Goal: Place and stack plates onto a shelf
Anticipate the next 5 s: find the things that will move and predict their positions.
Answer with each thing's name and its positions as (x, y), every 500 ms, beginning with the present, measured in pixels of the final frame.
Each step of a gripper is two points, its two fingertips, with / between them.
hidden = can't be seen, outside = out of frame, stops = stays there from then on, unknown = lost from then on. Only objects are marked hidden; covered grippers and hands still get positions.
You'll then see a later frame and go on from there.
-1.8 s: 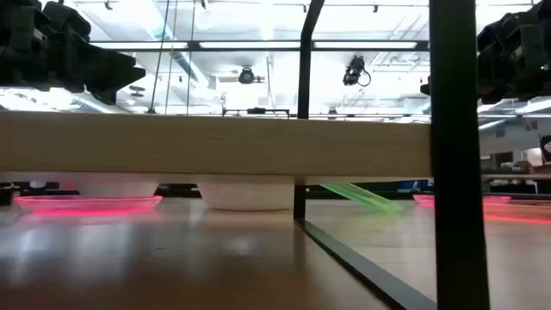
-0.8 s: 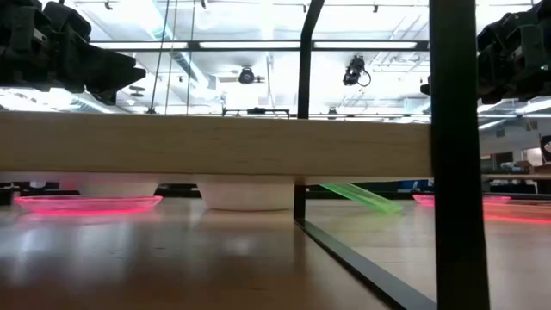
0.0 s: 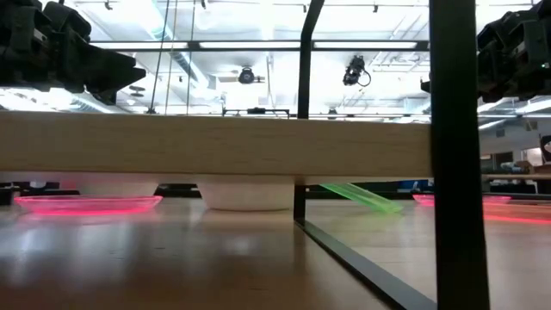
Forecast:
robot's right gripper: (427, 80)/(420, 89) (426, 67)/(419, 77) (426, 67)/(419, 77) (434, 40)/(423, 52) (429, 38)/(419, 54) (427, 27)/(420, 57) (404, 66)/(413, 85) (393, 106)/(409, 117) (404, 149)/(421, 150) (421, 180)/(436, 174) (435, 199)/(445, 191)

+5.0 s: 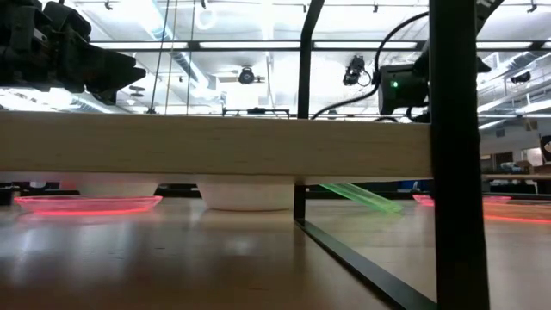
translucent pink plate: (461, 201) (461, 201) (456, 200) (451, 198) (446, 196) (389, 168) (332, 140) (282, 113) (274, 101) (266, 92) (264, 91)
robot's left gripper: (149, 82)/(140, 73) (149, 82)/(140, 73) (149, 82)/(140, 72) (149, 82)/(140, 73) (149, 82)/(140, 72) (150, 70)/(140, 59) (148, 53)/(139, 41) (165, 47)/(157, 35) (217, 41)/(213, 30) (243, 63)/(239, 56) (236, 72)/(231, 65)
robot's right gripper: (435, 199)/(445, 191) (443, 204)/(450, 197) (449, 202)/(450, 201) (449, 201)/(449, 201) (431, 193)/(431, 193) (373, 153)/(373, 153) (324, 121)/(324, 121) (303, 96)/(303, 96) (302, 86)/(302, 86) (302, 83)/(302, 83) (303, 80)/(303, 80)

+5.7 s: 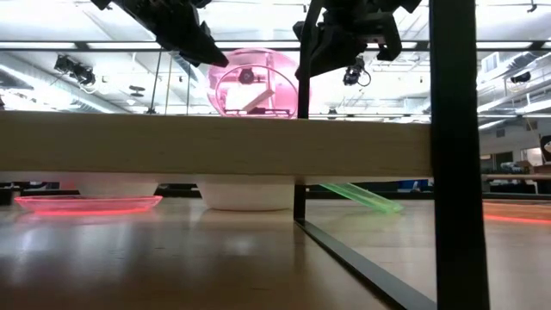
translucent pink plate: (261, 89) (254, 90) (251, 89) (243, 91) (233, 98) (212, 95) (135, 74) (52, 59) hidden hidden hidden
robot's left gripper: (230, 72)/(228, 70) (229, 72)/(229, 71) (231, 70)/(231, 70) (230, 71)/(230, 71) (228, 72)/(228, 72) (204, 78)/(203, 78) (126, 14)/(124, 13) outside outside outside outside
robot's right gripper: (299, 76)/(299, 76) (298, 79)/(297, 78) (294, 74)/(290, 73) (282, 63)/(276, 60) (275, 58)/(273, 53) (289, 20)/(289, 17) (300, 39)/(302, 39) (303, 49)/(304, 51) stops

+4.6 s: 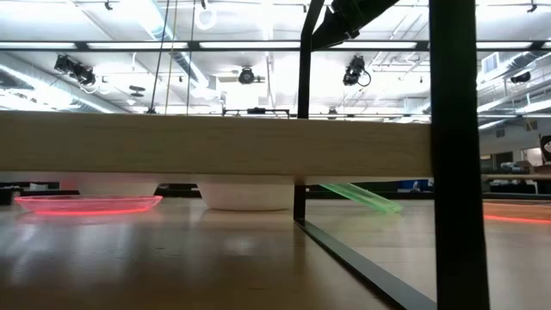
robot's right gripper: (303, 51)/(304, 52) (303, 50)/(304, 52) (303, 51)/(304, 52) (303, 51)/(304, 52) (303, 51)/(304, 52) (312, 64)/(312, 67) (337, 104)/(337, 107) (350, 141)/(350, 144) (347, 151)/(348, 156) (350, 158)/(351, 163) (351, 158)/(351, 164)

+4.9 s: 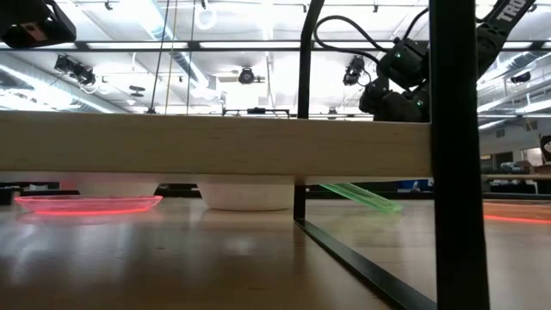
translucent green plate: (351, 192) (351, 192) (349, 194) (346, 196) (343, 198) hidden hidden hidden hidden hidden (299, 120)
white bowl: (247, 189) (247, 189) (249, 186) (250, 182) (252, 179) (238, 182) (224, 185) (210, 189) stops
robot's left gripper: outside outside outside outside outside outside outside (61, 97)/(21, 67) (178, 119)/(178, 113) (230, 115)/(240, 110) (254, 96)/(265, 88)
robot's right gripper: (353, 160)/(353, 165) (343, 171)/(343, 176) (340, 190)/(340, 194) (340, 192)/(340, 195) (341, 192)/(341, 192) (340, 191)/(340, 191) (331, 158)/(331, 158) (329, 130)/(329, 130) (331, 132)/(331, 132) (329, 123)/(329, 123) (327, 105)/(327, 105)

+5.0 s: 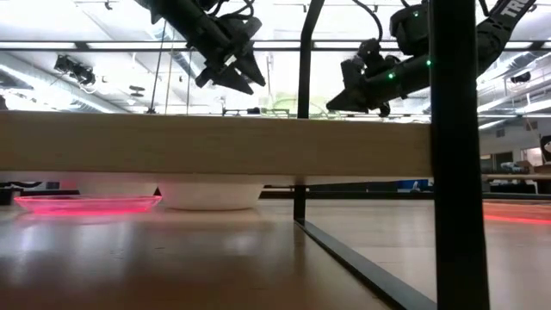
translucent green plate: (299, 120) (300, 103) (299, 102) (297, 103) (296, 102) (297, 98) (295, 98) (282, 104) (235, 86) hidden hidden
robot's left gripper: (254, 96)/(265, 88) (255, 95)/(266, 87) (257, 94)/(263, 89) (259, 92)/(261, 91) (260, 91)/(261, 91) (260, 92)/(260, 92) (259, 93)/(259, 93) (248, 103)/(248, 103) (209, 88)/(210, 88) (122, 49)/(122, 48) outside
robot's right gripper: (327, 105)/(327, 105) (325, 93)/(325, 93) (325, 92)/(325, 92) (323, 91)/(323, 91) (320, 88)/(322, 90) (314, 82)/(321, 91) stops

